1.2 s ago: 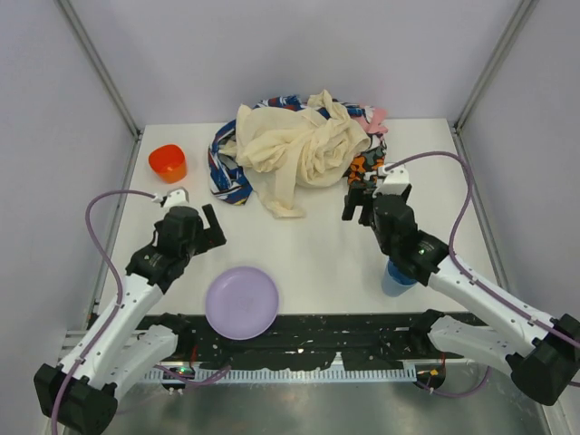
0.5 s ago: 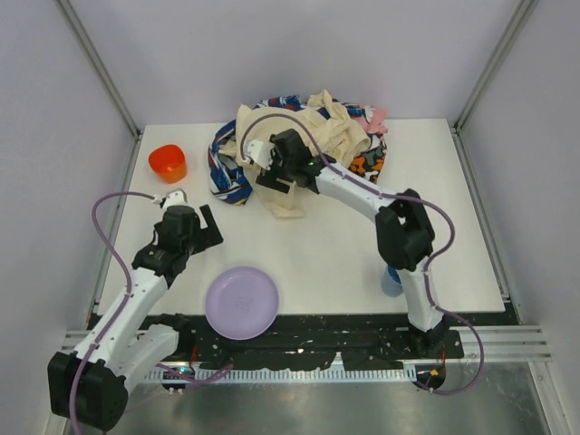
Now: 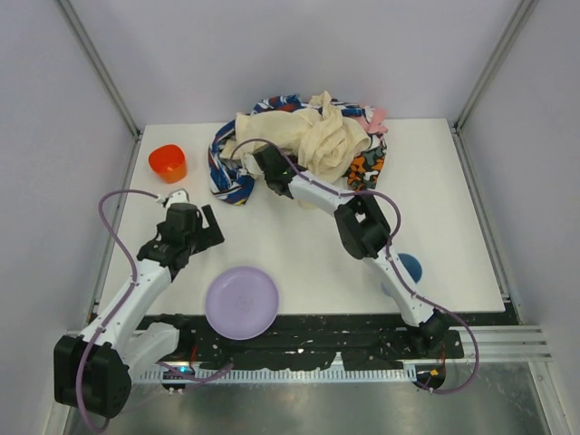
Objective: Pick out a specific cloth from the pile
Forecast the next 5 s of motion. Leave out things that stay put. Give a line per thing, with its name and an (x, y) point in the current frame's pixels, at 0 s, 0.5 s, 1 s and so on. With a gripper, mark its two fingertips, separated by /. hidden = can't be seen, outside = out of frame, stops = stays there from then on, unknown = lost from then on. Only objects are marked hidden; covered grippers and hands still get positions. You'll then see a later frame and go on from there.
cream cloth: (304, 142) (283, 111) (311, 116) (334, 120) (325, 122) (317, 131) (310, 140) (306, 143) (304, 141) stops
black cloth: hidden (275, 158) (275, 158) (275, 158) (272, 155) (253, 137) (234, 119) (230, 144) (273, 167) (303, 242) (337, 231)
orange and black patterned cloth: (367, 163) (367, 163) (362, 170) (362, 170) (362, 171) (357, 175) (351, 178) stops
left gripper: (207, 206)/(188, 211) (210, 196)/(193, 201) (236, 146)/(221, 153) (258, 114)/(245, 121) (268, 116)/(257, 126) (251, 84)/(242, 87) (233, 53)/(227, 48) (238, 73)/(232, 67) (272, 144)/(268, 137) (324, 203)/(324, 198) (364, 189)/(364, 183)
right gripper: (270, 176)/(277, 169) (265, 98)/(272, 93) (328, 81)/(332, 79) (371, 101)/(374, 97) (350, 101)/(356, 96) (321, 115)/(327, 114) (291, 128)/(299, 132) (293, 146)/(304, 150) (357, 181)/(376, 184) (400, 222)/(430, 224) (396, 230)/(430, 231)

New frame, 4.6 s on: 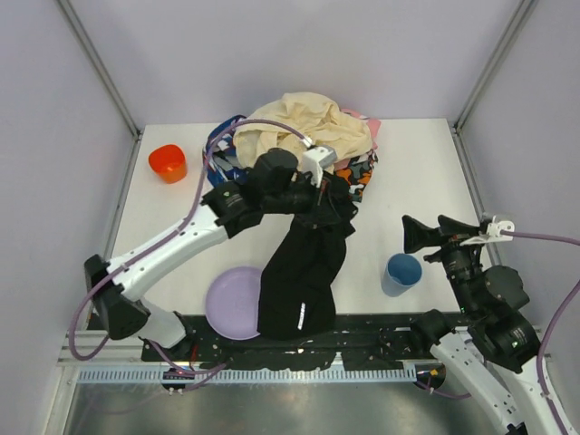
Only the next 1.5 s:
black cloth: (305, 265) (347, 220) (341, 240) (341, 240)
left gripper: (341, 221)/(343, 216) (371, 179)/(371, 172) (344, 251)/(330, 244) (277, 211)/(258, 216)
right gripper: (405, 217)/(440, 216) (393, 235)/(426, 236) (395, 238)/(433, 242) (397, 239)/(435, 241)

